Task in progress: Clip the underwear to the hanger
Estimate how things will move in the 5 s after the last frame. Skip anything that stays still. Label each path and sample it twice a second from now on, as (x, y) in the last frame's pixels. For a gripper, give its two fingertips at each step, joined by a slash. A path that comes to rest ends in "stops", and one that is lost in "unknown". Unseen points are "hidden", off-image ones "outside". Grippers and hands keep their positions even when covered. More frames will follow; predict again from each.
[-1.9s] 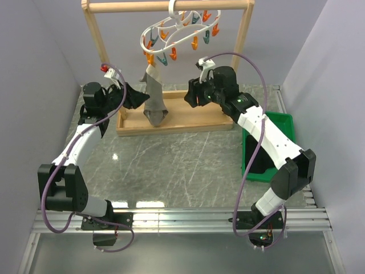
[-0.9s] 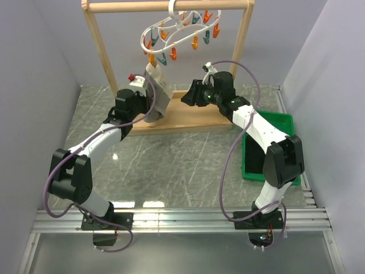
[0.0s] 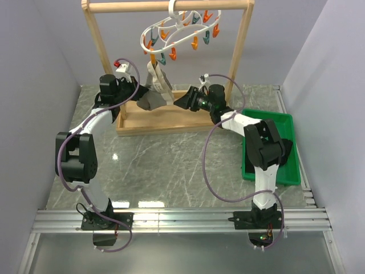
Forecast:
grey underwear with cream waistband: (155, 91) (155, 91) (156, 91) (156, 93) (155, 91) (152, 93) (153, 94) (155, 96) (156, 96) (158, 97) (159, 98)
robot's left gripper: (147, 89)/(147, 89) (149, 90)/(149, 90) (150, 90)/(150, 90) (153, 91)/(153, 91) (155, 93)/(155, 93) (150, 90)/(154, 90) (145, 86)/(151, 87) (144, 88)/(151, 88) (143, 88)/(150, 89) (138, 87)/(147, 91) (164, 84)/(172, 95)
robot's right gripper: (174, 103)/(179, 104) (170, 101)/(173, 102) (161, 106)/(164, 106) (148, 113)/(148, 113) (152, 104)/(152, 104) (156, 109)/(158, 107) (155, 106)/(161, 101) (156, 102)/(164, 95) (161, 101)/(170, 94) (174, 99)/(183, 91) (201, 78)/(210, 72)

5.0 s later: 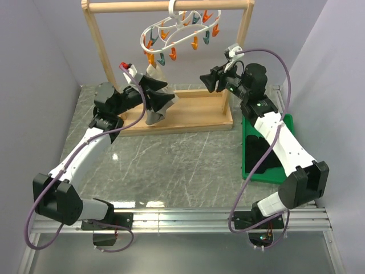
grey underwear with cream waistband: (159, 98) (158, 99) (158, 98) (157, 98) (152, 87) (153, 82) (152, 79) (152, 80) (153, 83) (151, 80) (153, 83)
robot's left gripper: (166, 83)/(173, 94) (170, 76)/(177, 85) (167, 69)/(175, 76) (160, 53)/(167, 56) (151, 45)/(158, 46) (148, 38)/(155, 39) (147, 34)/(153, 35) (147, 40)/(154, 43) (140, 42)/(148, 44) (153, 50)/(162, 52) (155, 46)/(161, 47)
robot's right gripper: (200, 77)/(210, 71) (192, 64)/(201, 57) (191, 51)/(197, 46) (192, 50)/(192, 50) (192, 56)/(195, 53) (203, 55)/(209, 50) (204, 61)/(211, 56) (204, 63)/(210, 59) (201, 71)/(204, 68) (174, 76)/(178, 72) (170, 71)/(175, 66)

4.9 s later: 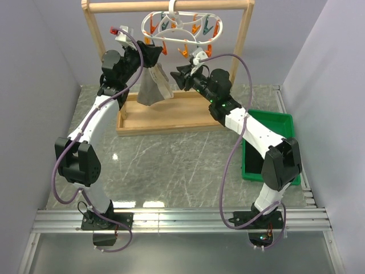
grey underwear with cream waistband: (153, 83) (151, 81) (152, 87) (150, 86) (151, 87) (151, 85) (151, 86) (147, 88) (151, 84) (149, 89) (152, 87)
robot's right gripper: (171, 72)/(176, 68) (166, 68)/(173, 63) (163, 58)/(171, 52) (163, 58)/(171, 51) (160, 54)/(167, 47) (161, 54)/(163, 52) stops

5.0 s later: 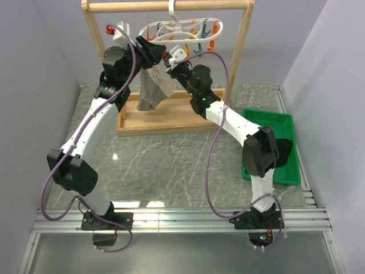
grey underwear with cream waistband: (153, 86) (148, 88) (149, 84) (151, 83) (151, 83) (151, 83) (151, 83) (150, 84) (149, 85) (153, 84) (162, 84)
robot's right gripper: (162, 55)/(164, 53) (161, 56)/(163, 54) (161, 57)/(164, 54) (160, 87)/(166, 81) (166, 96)/(174, 94) (178, 93)/(186, 97) (178, 92)/(186, 95) (161, 107)/(168, 109) (157, 97)/(163, 99) (156, 92)/(161, 93) (167, 97)/(167, 97)

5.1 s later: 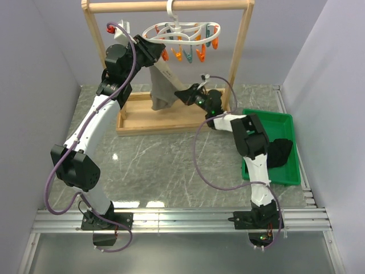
grey underwear with cream waistband: (165, 84) (159, 81) (160, 83) (160, 83) (160, 84) (161, 84) (164, 83) (162, 80) (157, 83) (152, 85) (147, 89)
robot's right gripper: (175, 93)/(175, 93) (173, 83)/(173, 83) (169, 82)/(169, 82) (167, 80)/(167, 80) (167, 82)/(167, 82) (169, 82)/(169, 82) (170, 65)/(170, 65) (171, 66)/(171, 66) (170, 70)/(170, 70) (169, 90)/(173, 86) (161, 70)/(169, 61)

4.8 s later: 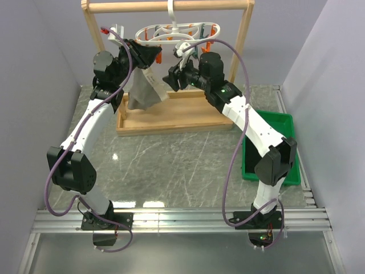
robot's left gripper: (157, 48)/(160, 48) (157, 48)/(160, 48) (156, 47)/(159, 47) (156, 47)/(158, 47) (157, 48)/(160, 47) (158, 49)/(162, 48) (159, 47)/(164, 46) (161, 46)/(162, 46) (162, 46)/(162, 46) stops
robot's right gripper: (163, 78)/(171, 70) (157, 65)/(165, 58) (156, 60)/(158, 58) (157, 59)/(159, 57) (159, 58)/(160, 56) (160, 57)/(161, 55) (160, 57)/(162, 55) (160, 60)/(163, 55) (159, 103)/(164, 97) (170, 93)/(175, 94) (163, 87)/(165, 90)

